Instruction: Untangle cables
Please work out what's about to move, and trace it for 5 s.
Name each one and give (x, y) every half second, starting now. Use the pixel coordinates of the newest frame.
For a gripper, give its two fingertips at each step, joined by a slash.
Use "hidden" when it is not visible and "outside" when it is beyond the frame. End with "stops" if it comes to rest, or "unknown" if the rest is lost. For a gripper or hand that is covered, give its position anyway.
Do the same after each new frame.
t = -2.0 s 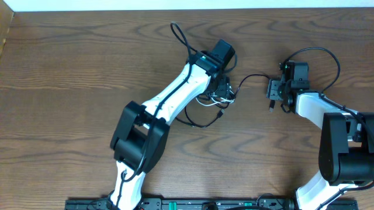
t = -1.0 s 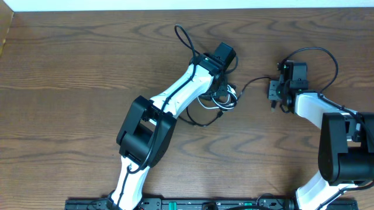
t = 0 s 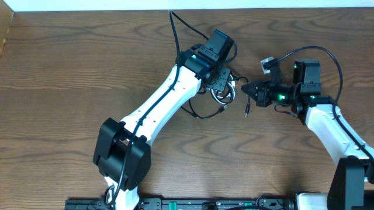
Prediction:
black cable: (214, 97) (215, 97) (215, 98) (213, 97) (207, 94) (202, 92) (198, 94) (198, 101) (199, 105) stops
white cable: (223, 90) (222, 92) (225, 92) (224, 89) (218, 81) (213, 77) (209, 80) (205, 85) (200, 89) stops
robot's left gripper: (217, 77)/(218, 77) (215, 79)/(216, 80) (223, 85)/(224, 86) (215, 76)/(216, 77) (208, 68)/(209, 68) (210, 64)/(211, 64) (202, 68)/(203, 67) (197, 77)/(198, 76) (199, 80)/(200, 79) (201, 80)/(201, 79) (203, 81)/(203, 79)
robot's right gripper: (242, 88)/(242, 88) (248, 94)/(248, 94) (262, 94)/(262, 94) (240, 100)/(240, 100) (230, 94)/(230, 94) (230, 94)/(239, 90) (228, 100)/(235, 92) (221, 100)/(230, 96) (216, 96)/(224, 95) (215, 98)/(222, 97) (214, 92)/(222, 92)

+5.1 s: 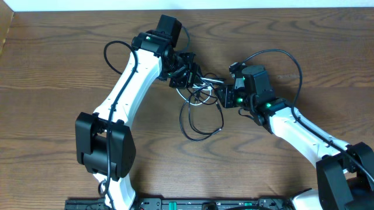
black cable: (202, 104) (202, 105) (198, 103) (187, 104) (182, 106) (187, 107) (188, 107) (190, 108) (191, 104) (191, 100) (185, 104)
white cable: (200, 88) (196, 89) (188, 84) (177, 84) (174, 84) (181, 86) (182, 87) (184, 87) (184, 85) (179, 80) (178, 81)
robot's left gripper: (203, 81)/(203, 80) (196, 78)/(196, 76) (172, 75)/(172, 74) (165, 82)/(165, 81) (175, 83)/(176, 82) (183, 83)/(183, 82) (185, 83)/(186, 82) (188, 84)/(189, 82) (190, 82)/(190, 81) (169, 76)/(169, 75) (166, 77)/(167, 76)
robot's right gripper: (216, 91)/(220, 90) (212, 94)/(212, 94) (218, 95)/(218, 95) (229, 93)/(230, 92) (226, 93)/(232, 91) (212, 98)/(219, 96) (202, 103)/(207, 101) (197, 101)/(202, 98) (198, 92)/(198, 92) (210, 84)/(210, 84) (202, 100)/(202, 100)

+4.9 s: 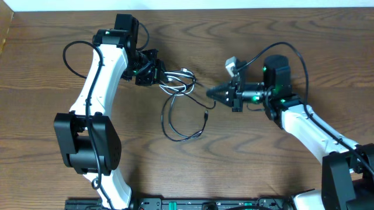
black cable: (186, 103) (180, 105) (183, 106) (188, 107) (196, 109) (206, 104) (215, 100) (220, 100) stops
white cable: (178, 81) (179, 82) (178, 83) (182, 86) (195, 90) (205, 94) (215, 99) (223, 103) stops
robot's left gripper: (167, 77)/(167, 76) (172, 79)/(173, 78) (166, 81)/(166, 80) (173, 84)/(174, 83) (189, 90)/(190, 89) (196, 91)/(197, 91) (214, 89)/(217, 90) (198, 83)/(218, 86) (173, 88)/(192, 84) (172, 92)/(191, 87) (173, 92)/(190, 87)
robot's right gripper: (206, 96)/(206, 96) (192, 102)/(192, 102) (210, 91)/(210, 91) (236, 100)/(236, 100) (258, 93)/(258, 93) (271, 76)/(271, 76) (302, 84)/(302, 84) (301, 82)/(301, 82) (307, 81)/(307, 81) (300, 84)/(300, 84) (300, 84)/(300, 84)

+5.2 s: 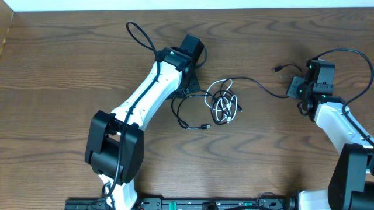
black cable: (221, 100) (220, 100) (219, 100) (215, 101) (212, 102) (210, 103) (209, 103) (209, 103) (209, 102) stops
robot's left gripper: (173, 92)/(190, 87) (174, 89)/(192, 85) (175, 90)/(192, 85) (177, 90)/(194, 87) (180, 88)/(195, 83) (175, 94)/(192, 90) (177, 86)/(194, 84) (176, 87)/(193, 85) (185, 92)/(195, 91) (192, 97)/(205, 96) (194, 98)/(208, 97)
robot's right gripper: (298, 83)/(298, 83) (292, 83)/(292, 83) (288, 84)/(288, 84) (273, 84)/(273, 84) (245, 84)/(261, 84) (231, 81)/(251, 78) (243, 75)/(268, 76) (225, 84)/(250, 83) (214, 101)/(224, 101) (214, 109)/(217, 109) (219, 107)/(219, 107)

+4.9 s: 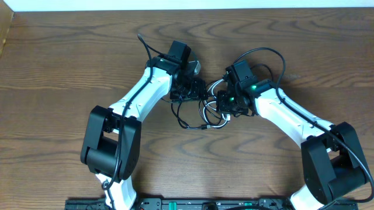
white cable: (217, 105) (217, 105) (216, 105) (218, 99) (226, 88) (260, 74) (310, 51) (359, 86) (349, 108) (342, 113) (338, 116)
robot's left gripper: (194, 97)/(207, 97) (193, 102)/(207, 101) (194, 101)/(200, 100) (195, 100)/(199, 100) (188, 97)/(192, 97) stops
robot's right gripper: (218, 107)/(218, 107) (219, 107)/(224, 108) (218, 105)/(218, 105) (220, 92)/(220, 92) (221, 64)/(221, 64) (268, 38)/(268, 38) (367, 13)/(367, 13) outside outside (352, 100)/(353, 111) (346, 104)/(354, 129)

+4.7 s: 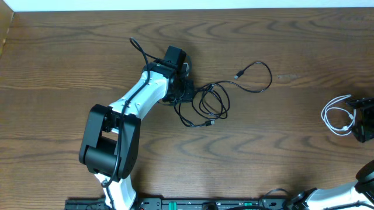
white cable: (338, 116) (338, 116) (338, 117) (338, 118) (338, 118) (349, 106) (351, 110) (350, 111) (350, 109) (353, 104) (358, 95)
robot's right gripper: (349, 102)/(352, 125) (347, 103)/(361, 125) (333, 96)/(344, 102) (322, 107)/(331, 112) (328, 111)/(328, 111) (348, 87)/(348, 87) (329, 80)/(352, 97) (337, 76)/(361, 95) (339, 110)/(359, 129) (340, 108)/(359, 130) (340, 92)/(359, 110)

